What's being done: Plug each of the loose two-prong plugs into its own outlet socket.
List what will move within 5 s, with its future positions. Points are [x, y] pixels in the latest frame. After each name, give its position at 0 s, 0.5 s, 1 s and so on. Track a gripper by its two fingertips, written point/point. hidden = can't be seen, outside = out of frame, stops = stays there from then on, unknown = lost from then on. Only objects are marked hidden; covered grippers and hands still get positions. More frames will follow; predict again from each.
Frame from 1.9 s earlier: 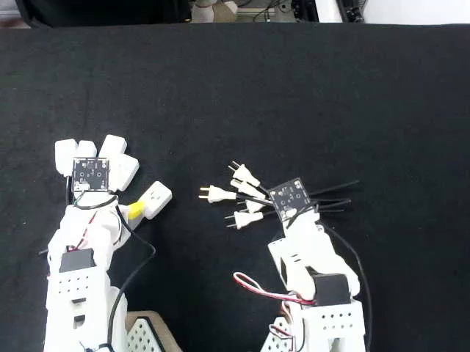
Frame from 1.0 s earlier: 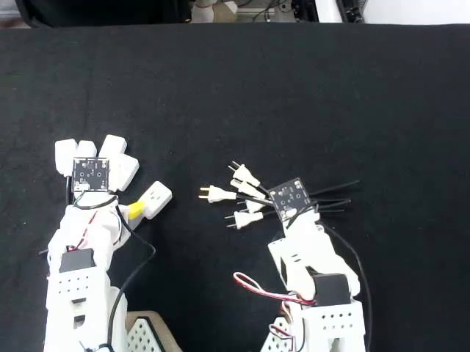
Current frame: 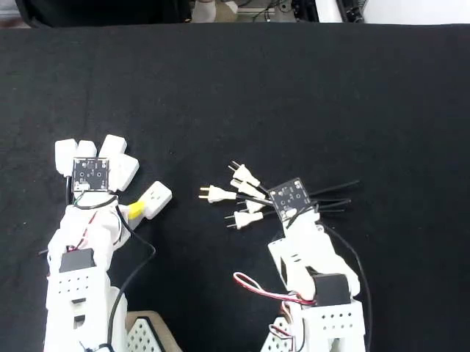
white outlet socket: [154, 200] [154, 200] [154, 200] [154, 200] hidden hidden hidden hidden hidden [180, 234] [180, 234]
left gripper: [95, 205]/[144, 204] [95, 205]/[144, 204] [95, 205]/[145, 204] [122, 200]/[170, 208] [140, 199]/[184, 216] [139, 198]/[182, 217] [137, 198]/[178, 216] [142, 202]/[170, 216] [167, 233]/[193, 253] [162, 238]/[205, 267] [155, 231]/[198, 254]

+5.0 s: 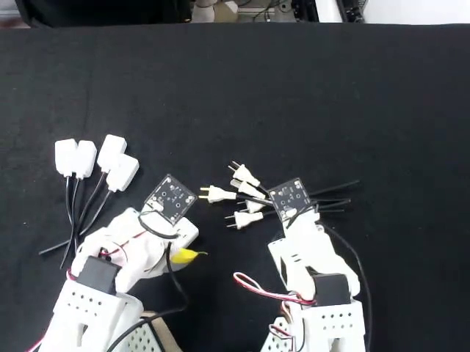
left gripper: [155, 231]/[198, 254] [156, 241]/[193, 271] [157, 241]/[187, 263] [159, 242]/[178, 256] [160, 243]/[169, 250] [160, 238]/[184, 256] [166, 235]/[188, 260] [166, 235]/[183, 254] [166, 234]/[177, 249] [169, 236]/[186, 253] [172, 237]/[196, 258]

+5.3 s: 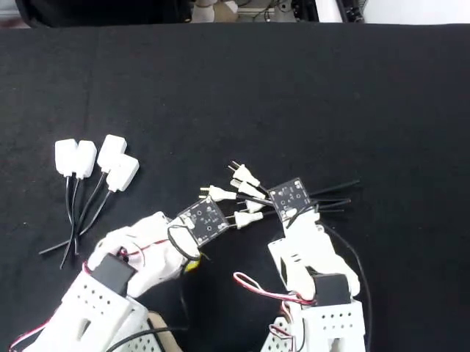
left gripper: [174, 238]/[201, 261] [176, 226]/[198, 251] [176, 226]/[191, 253] [173, 244]/[178, 272] [167, 223]/[179, 260] [148, 207]/[174, 238] [119, 209]/[162, 222] [108, 217]/[151, 225] stops
right gripper: [294, 226]/[303, 223] [294, 226]/[303, 223] [294, 226]/[303, 223] [294, 226]/[303, 223] [294, 226]/[303, 223] [294, 226]/[303, 223] [297, 222]/[307, 220] [294, 212]/[309, 216] [280, 205]/[301, 215] [279, 206]/[301, 217] [282, 204]/[302, 213]

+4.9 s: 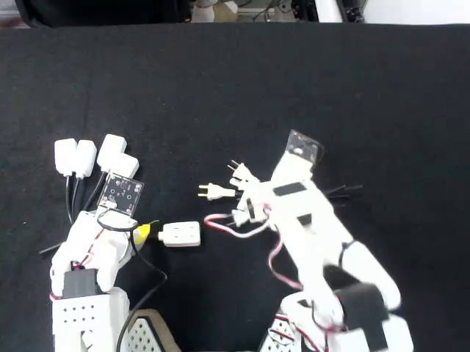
white two-prong plug: [245, 216] [251, 218] [251, 217] [250, 216] [250, 216] [253, 221] [257, 227] [280, 236] [286, 238] [284, 238] [282, 232]
right gripper: [279, 203]/[300, 213] [293, 206]/[312, 213] [294, 207]/[313, 213] [287, 200]/[308, 206] [280, 201]/[299, 206] [280, 201]/[294, 205] [282, 200]/[291, 203] [298, 197]/[305, 200] [303, 200]/[311, 202] [301, 206]/[310, 208] [299, 204]/[308, 206]

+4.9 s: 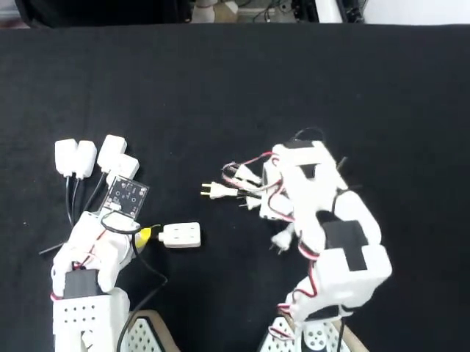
white two-prong plug: [283, 239] [280, 205] [284, 234] [288, 244] [292, 254] stops
right gripper: [299, 210]/[308, 213] [298, 179]/[308, 180] [286, 199]/[304, 194] [282, 207]/[300, 198] [277, 214]/[295, 202] [279, 217]/[297, 205] [278, 220]/[296, 207] [275, 220]/[291, 209] [268, 224]/[282, 213] [263, 228]/[272, 219] [263, 226]/[269, 220]

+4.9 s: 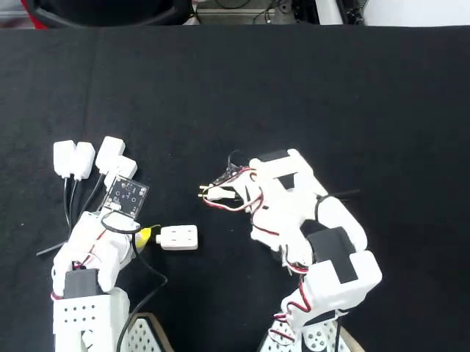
white outlet socket: [177, 238] [177, 238] [177, 238] [177, 238] [177, 238] [176, 246] stops
white two-prong plug: [289, 257] [293, 254] hidden hidden [341, 192] [341, 192] [341, 192] hidden hidden hidden hidden
left gripper: [112, 219]/[151, 229] [112, 219]/[151, 229] [112, 219]/[151, 229] [112, 219]/[151, 229] [112, 219]/[151, 229] [114, 224]/[151, 239] stops
right gripper: [261, 228]/[268, 221] [268, 219]/[275, 213] [314, 190]/[321, 184] [358, 179]/[366, 175] [341, 182]/[351, 176] [370, 186]/[387, 176] [354, 193]/[372, 179] [331, 193]/[349, 177] [331, 194]/[349, 179] [336, 197]/[355, 183] [339, 191]/[357, 178]

